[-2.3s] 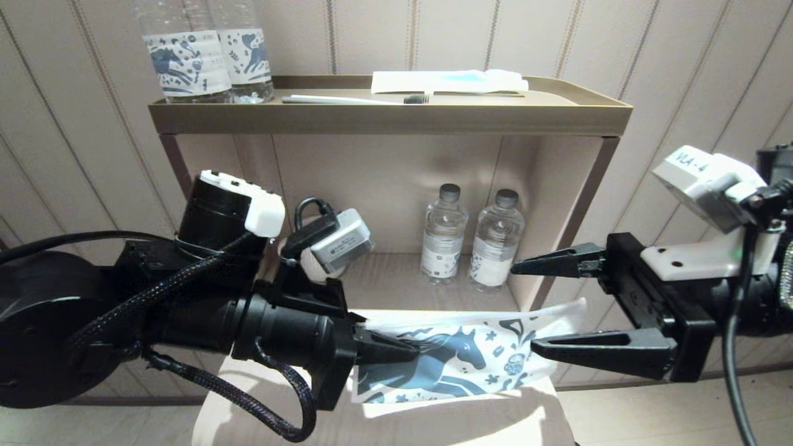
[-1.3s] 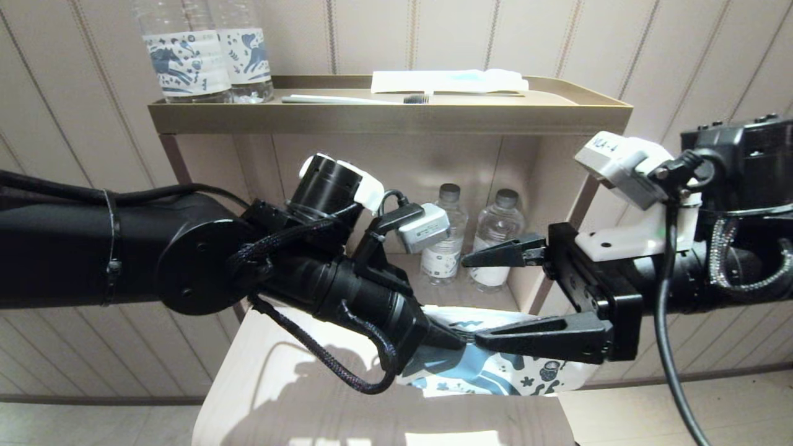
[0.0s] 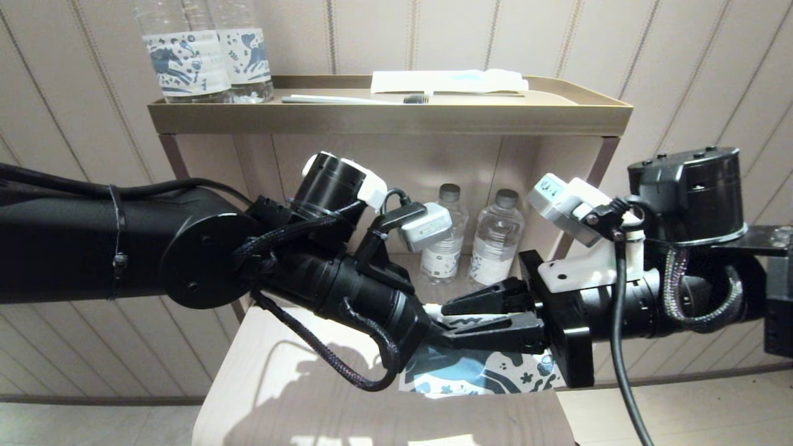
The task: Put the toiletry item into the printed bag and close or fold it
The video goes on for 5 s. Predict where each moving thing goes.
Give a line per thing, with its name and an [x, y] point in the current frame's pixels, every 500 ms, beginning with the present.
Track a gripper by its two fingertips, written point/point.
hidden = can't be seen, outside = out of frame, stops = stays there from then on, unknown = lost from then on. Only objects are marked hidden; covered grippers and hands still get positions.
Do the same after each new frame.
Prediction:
blue and white horse-print zip bag: [491, 352] [488, 352] [486, 354] [482, 353] [494, 387] [491, 394] [484, 381] [482, 372] stops
robot's left gripper: [462, 340]/[463, 342] [461, 344]/[463, 345] [460, 348]/[461, 350] [460, 347]/[461, 349] [464, 383]/[464, 386] [459, 393]/[459, 395] [457, 375]/[457, 377] [458, 372]/[459, 374] stops
robot's right gripper: [446, 335]/[445, 308] [443, 354]/[441, 294] [443, 351]/[440, 304] [436, 329]/[436, 327] [441, 327]/[441, 325] [444, 336]/[444, 333] [448, 353]/[444, 334] [447, 381]/[436, 314] [438, 387]/[426, 305] [435, 389]/[423, 302] [439, 398]/[421, 305]

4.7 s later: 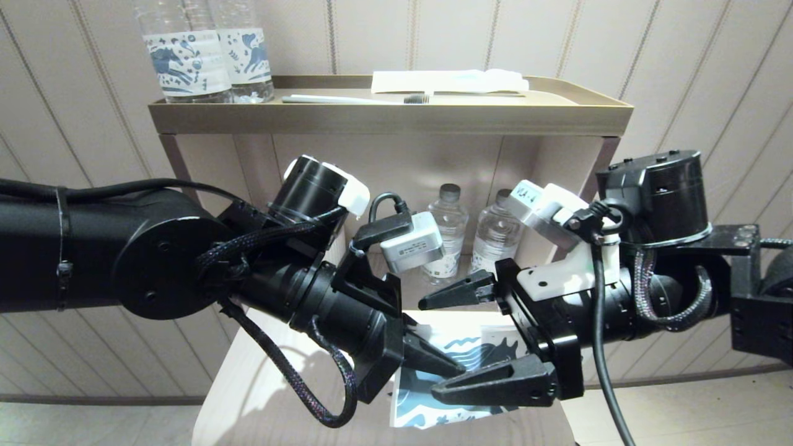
blue and white horse-print zip bag: [480, 369] [480, 369] [480, 369] [480, 369] [481, 369] [495, 372] [510, 375] [510, 374] [511, 377] [510, 378] [498, 376]
robot's right gripper: [435, 390]/[422, 302] [440, 400]/[421, 306] [440, 399]/[421, 305] [440, 398]/[421, 303] [440, 399]/[421, 304] [431, 355]/[426, 329] [429, 344]/[428, 341] [428, 340]/[428, 337] [431, 342]/[431, 339] [433, 349]/[430, 336] [432, 371]/[422, 311]

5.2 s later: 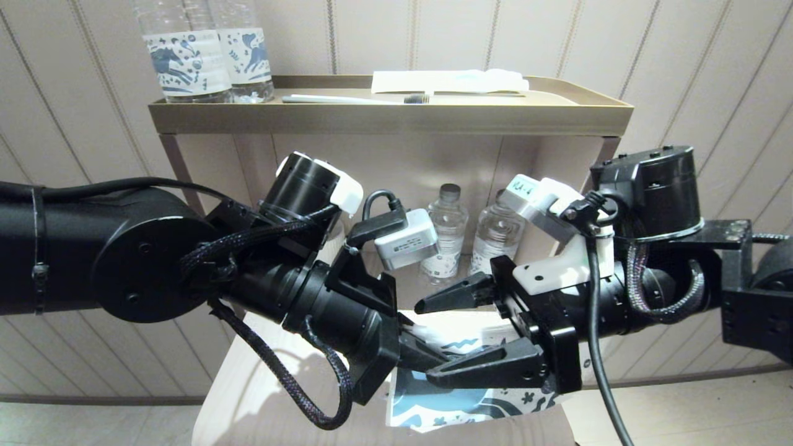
blue and white horse-print zip bag: [491, 374] [483, 372] [480, 372] [480, 372] [489, 375] [501, 379] [514, 377] [499, 363] [480, 347] [453, 321] [421, 302]
robot's left gripper: [458, 367]/[458, 370] [458, 367]/[458, 369] [458, 367]/[458, 369] [458, 367]/[458, 370] [458, 366]/[459, 368] [459, 366]/[459, 368] [452, 358]/[453, 360] [427, 324]/[427, 326] [406, 305]/[407, 307] [383, 292]/[383, 294] [353, 286]/[353, 287]
robot's right gripper: [430, 374]/[419, 306] [428, 379]/[416, 300] [428, 381]/[416, 297] [428, 382]/[415, 298] [419, 349]/[415, 321] [418, 336]/[418, 334] [422, 339]/[421, 336] [429, 335]/[428, 332] [450, 314]/[449, 312] [480, 280]/[480, 277] [492, 267]/[491, 265]

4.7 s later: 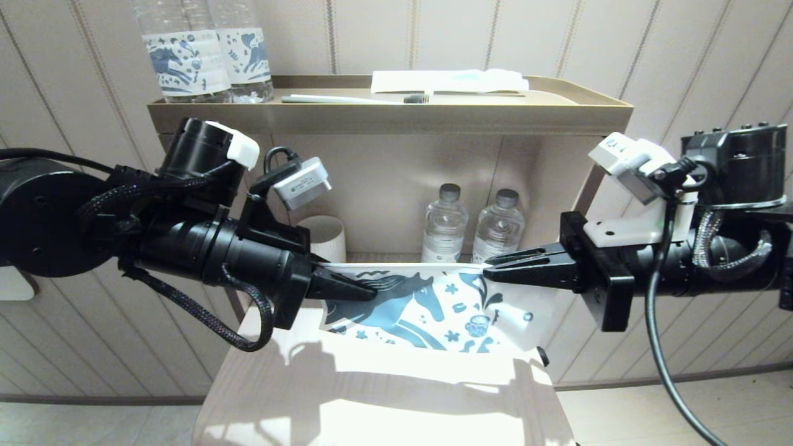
blue and white horse-print zip bag: [437, 307] [407, 297] [385, 297] [383, 298] [393, 305] [399, 324] [400, 338] [399, 346] [400, 356] stops
robot's left gripper: [368, 289]/[368, 290] [343, 286]/[344, 287] [327, 285]/[327, 287] [326, 285]/[327, 287] [345, 294]/[346, 295] [355, 333]/[355, 335] [356, 345]/[356, 346] [356, 351]/[357, 352] [355, 355]/[358, 361] [346, 328]/[361, 361] [320, 316]/[335, 351]
robot's right gripper: [491, 268]/[490, 266] [495, 263]/[494, 261] [494, 263]/[493, 261] [495, 259]/[495, 257] [483, 258]/[483, 257] [477, 276]/[478, 275] [470, 291]/[470, 290] [468, 296]/[468, 294] [466, 300]/[470, 291] [463, 306]/[476, 276] [474, 296]/[486, 262]

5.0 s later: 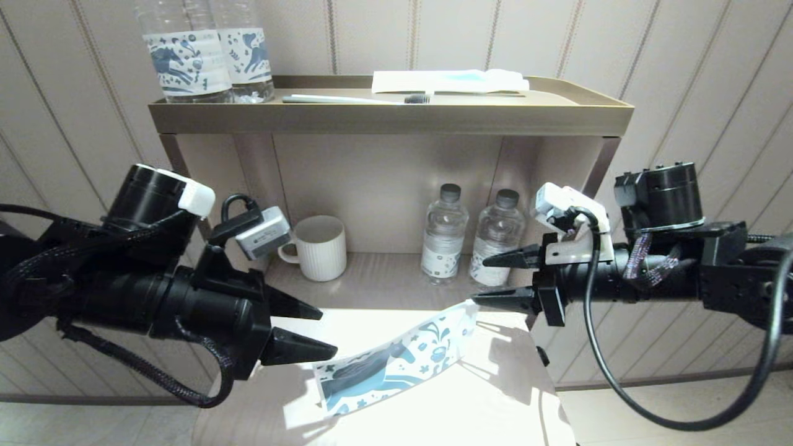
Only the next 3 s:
robot's left gripper: [320, 316]/[335, 351] [268, 319]/[269, 321] [7, 358]/[9, 359] outside outside outside outside
robot's right gripper: [474, 296]/[486, 262] [499, 262]/[500, 260] [634, 288]/[635, 286] outside outside outside outside

